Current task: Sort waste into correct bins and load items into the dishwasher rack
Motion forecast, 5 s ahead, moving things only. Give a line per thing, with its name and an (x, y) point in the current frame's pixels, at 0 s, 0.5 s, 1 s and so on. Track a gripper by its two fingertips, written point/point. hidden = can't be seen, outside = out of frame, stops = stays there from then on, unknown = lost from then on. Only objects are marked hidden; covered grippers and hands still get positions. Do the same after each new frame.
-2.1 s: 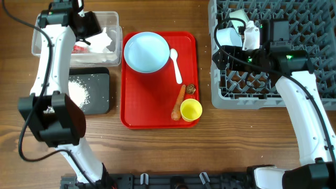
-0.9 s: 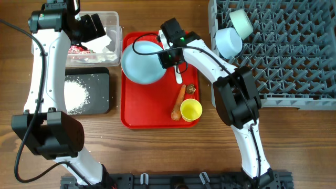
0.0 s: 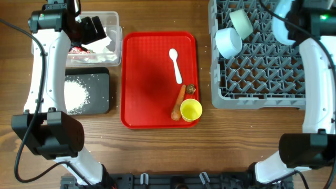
light blue plate: (284, 22) (282, 29) (276, 35) stops
yellow cup: (191, 110) (191, 110) (191, 110) (191, 110) (191, 100) (186, 64) (174, 39) (172, 35) (191, 40) (249, 68) (255, 83)
robot's left gripper: (76, 43)/(102, 34) (76, 43)/(102, 34) (97, 41)/(122, 33) (154, 69)/(174, 75) (178, 106)/(184, 110) (172, 55)/(172, 55) (167, 38)/(167, 38) (163, 36)/(163, 36) (165, 38)/(168, 38) (135, 46)/(151, 44) (126, 45)/(143, 44)
robot's right gripper: (326, 16)/(327, 16) (289, 20)/(299, 18) (231, 22)/(256, 21) (215, 60)/(234, 62) (239, 56)/(260, 60) (221, 46)/(238, 45) (194, 50)/(193, 33) (180, 51)/(181, 30) (201, 37)/(203, 25) (252, 62)/(267, 67) (250, 80)/(268, 85)

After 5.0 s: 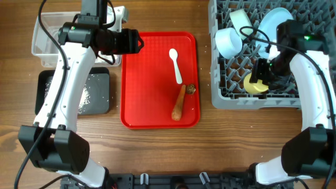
yellow cup: (256, 83) (251, 82) (246, 85) stops
carrot: (178, 103) (178, 103) (178, 103) (170, 94) (162, 85) (149, 79) (123, 86) (96, 92) (74, 97) stops
robot's left gripper: (126, 45)/(143, 44) (126, 46)/(143, 45) (139, 55)/(157, 57) (166, 104)/(181, 110) (174, 110)/(179, 113) (131, 78)/(137, 79) (78, 87)/(84, 84) (71, 90)/(85, 82) (183, 74)/(200, 88) (186, 88)/(194, 96) (181, 84)/(183, 85)
robot's right gripper: (252, 81)/(268, 86) (242, 69)/(261, 74) (246, 46)/(274, 52) (249, 43)/(278, 49) (249, 45)/(277, 51) (249, 45)/(277, 51) (249, 43)/(278, 48) (249, 44)/(277, 49) (249, 50)/(278, 56) (250, 52)/(279, 57) (252, 52)/(281, 57)

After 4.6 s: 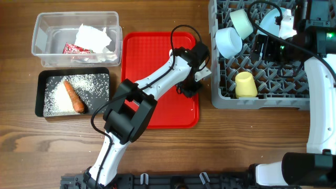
white plastic spoon: (175, 66) (175, 66) (175, 66) (175, 66) (175, 66) (175, 66) (177, 67) (188, 65) (217, 60) (237, 67) (222, 74)
robot's left gripper: (187, 90)/(192, 96) (168, 69)/(171, 72) (75, 89)/(82, 85) (104, 60)/(126, 55) (121, 45)/(148, 40) (81, 61)/(106, 48) (82, 61)/(107, 48) (85, 58)/(110, 46) stops
robot's right gripper: (251, 52)/(280, 57) (252, 52)/(281, 57) (252, 50)/(281, 55) (252, 50)/(281, 55) (212, 24)/(235, 28) (161, 52)/(179, 49) (168, 55)/(176, 54) (177, 64)/(183, 62) (220, 38)/(229, 38) (232, 54)/(241, 54) (220, 54)/(240, 55)

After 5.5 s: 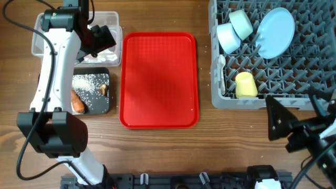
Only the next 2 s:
robot's left gripper: (85, 57)/(110, 45) (85, 57)/(110, 45) (85, 57)/(110, 45) (69, 35)/(98, 22) (71, 90)/(98, 84)
robot's right gripper: (267, 94)/(307, 87) (235, 91)/(265, 86) (229, 100)/(257, 94) stops

